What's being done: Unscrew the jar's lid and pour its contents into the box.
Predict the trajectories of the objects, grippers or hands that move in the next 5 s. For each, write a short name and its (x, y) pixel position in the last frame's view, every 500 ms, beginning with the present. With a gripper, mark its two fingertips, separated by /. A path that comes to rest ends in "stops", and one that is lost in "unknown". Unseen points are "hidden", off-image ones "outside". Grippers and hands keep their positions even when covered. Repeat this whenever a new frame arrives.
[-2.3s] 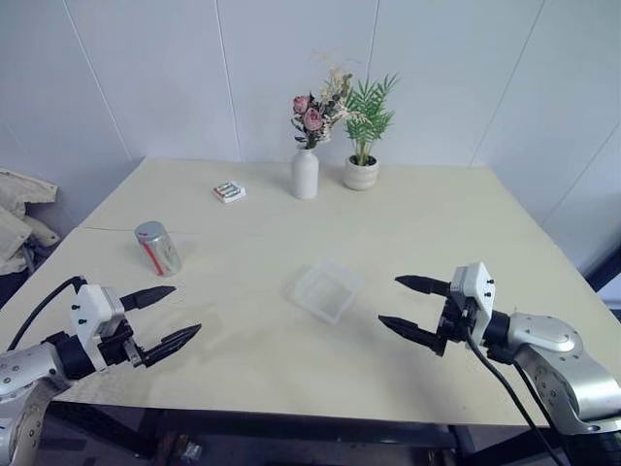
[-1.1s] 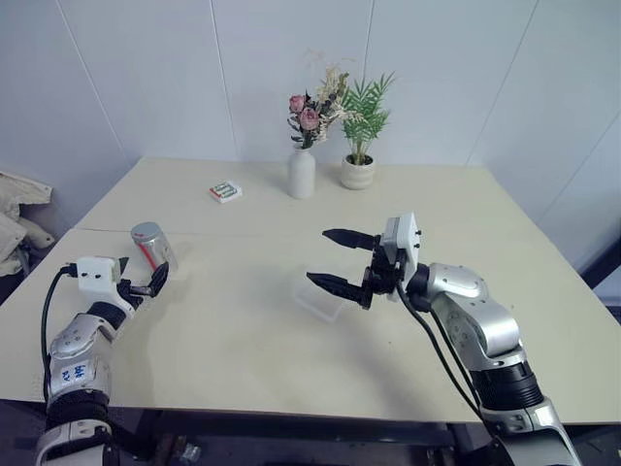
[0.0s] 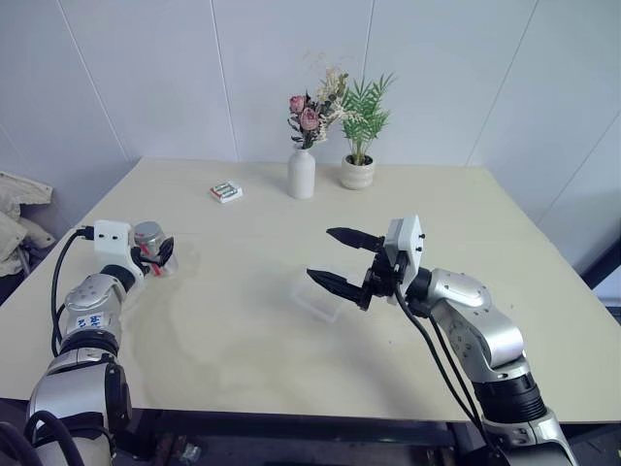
silver can-shaped jar with red stripe: (156, 250) (156, 250) (159, 249) (219, 267) (259, 292) (275, 300) (279, 297) (280, 295) (284, 301) (288, 311) (283, 310)
round gray lid with red mark: (146, 232) (146, 232) (150, 230) (212, 246) (254, 271) (270, 279) (276, 276) (276, 273) (282, 279) (288, 288) (284, 288)
left gripper: (133, 233)/(173, 237) (136, 239)/(172, 244) (140, 239)/(168, 244) (207, 251)/(224, 268) (252, 274)/(261, 296) (267, 280)/(273, 307) (271, 277)/(277, 304) (272, 274)/(280, 299) (278, 280)/(286, 307) (283, 287)/(289, 316) (280, 287)/(285, 316)
right gripper: (326, 230)/(307, 270) (331, 228)/(310, 266) (333, 227)/(311, 265) (316, 226)/(295, 267) (279, 241)/(259, 285) (269, 254)/(247, 293) (273, 254)/(248, 290) (269, 255)/(253, 281) (272, 263)/(261, 290) (271, 273)/(271, 303) (268, 261)/(271, 301)

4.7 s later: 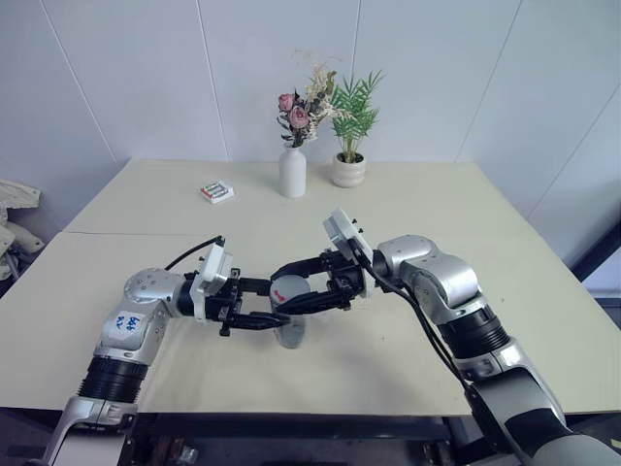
silver can-shaped jar with red stripe: (289, 315) (279, 308) (279, 306) (279, 304) (279, 301) (278, 305) (279, 308) (281, 307) (282, 307) (282, 302) (280, 301)
round gray lid with red mark: (290, 291) (279, 285) (279, 283) (279, 280) (279, 278) (278, 282) (279, 284) (280, 284) (280, 283) (281, 278) (280, 277)
left gripper: (284, 289)/(290, 320) (277, 285)/(281, 313) (276, 284)/(282, 311) (276, 282)/(282, 308) (276, 280)/(282, 305) (276, 284)/(281, 310) (277, 286)/(282, 313) (277, 286)/(283, 313) (278, 285)/(283, 313) (278, 282)/(285, 307) (278, 281)/(284, 305)
right gripper: (271, 278)/(275, 309) (266, 249)/(269, 295) (267, 245)/(264, 288) (269, 249)/(264, 290) (274, 251)/(267, 290) (331, 234)/(319, 264) (328, 239)/(322, 268) (287, 247)/(278, 283) (261, 257)/(247, 296) (275, 254)/(263, 291) (290, 252)/(279, 289)

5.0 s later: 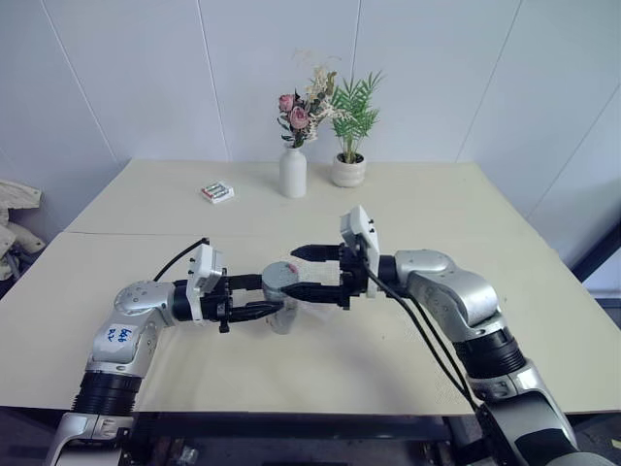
right gripper: (290, 252)/(279, 289) (328, 242)/(313, 270) (307, 242)/(295, 275) (261, 255)/(247, 297) (271, 255)/(256, 293) (284, 254)/(273, 291) (289, 254)/(278, 292) (299, 253)/(288, 290) (306, 260)/(298, 296) (292, 251)/(284, 287) (271, 262)/(262, 301)

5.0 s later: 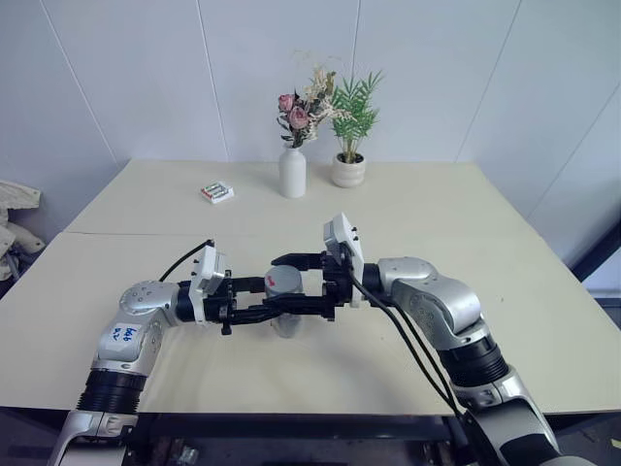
silver can-shaped jar with red stripe: (285, 305) (285, 305) (285, 306) (285, 308) (282, 309) (276, 298) (275, 296) (274, 277) (278, 255) (287, 236) (298, 225)
round gray lid with red mark: (283, 281) (283, 280) (282, 269) (278, 246) (373, 223) (435, 277) (428, 288) (428, 288) (438, 291) stops
left gripper: (279, 283)/(287, 309) (279, 283)/(287, 309) (280, 285)/(287, 311) (281, 287)/(288, 314) (278, 289)/(284, 316) (270, 280)/(278, 304) (269, 278)/(277, 301) (268, 257)/(276, 282) (276, 239)/(282, 260) (287, 222)/(293, 244) (309, 214)/(305, 232)
right gripper: (271, 262)/(262, 301) (270, 263)/(262, 296) (267, 257)/(261, 282) (263, 233)/(255, 253) (367, 209)/(351, 227) (435, 265)/(416, 274) (433, 275)/(409, 282) (418, 233)/(402, 264) (420, 256)/(408, 296) (431, 254)/(415, 292) (440, 250)/(421, 286)

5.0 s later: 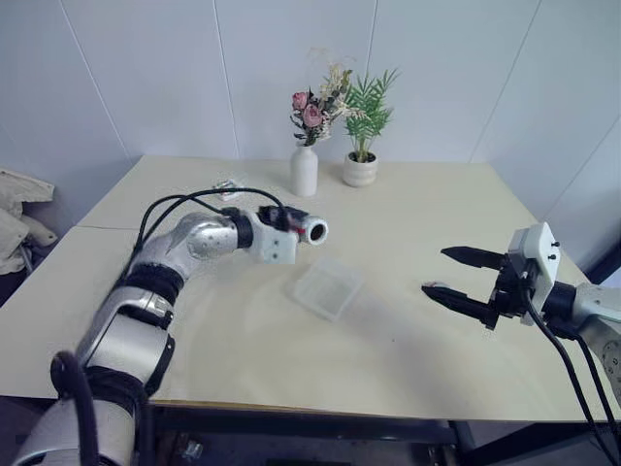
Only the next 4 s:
silver can-shaped jar with red stripe: (298, 225) (334, 219) (332, 213) (289, 217) (194, 216) (147, 242) (151, 252) stops
left gripper: (309, 214)/(305, 232) (337, 215)/(344, 227) (334, 210)/(341, 222) (291, 204)/(300, 225) (178, 207)/(199, 210) (129, 232)/(154, 236) (134, 242)/(159, 246) (121, 244)/(160, 247) (162, 259)/(188, 293)
right gripper: (440, 250)/(421, 286) (428, 243)/(406, 274) (408, 239)/(387, 269) (397, 232)/(377, 263) (359, 221)/(343, 261) (347, 223)/(333, 263) (346, 223)/(332, 264) (344, 225)/(331, 266) (371, 241)/(361, 284)

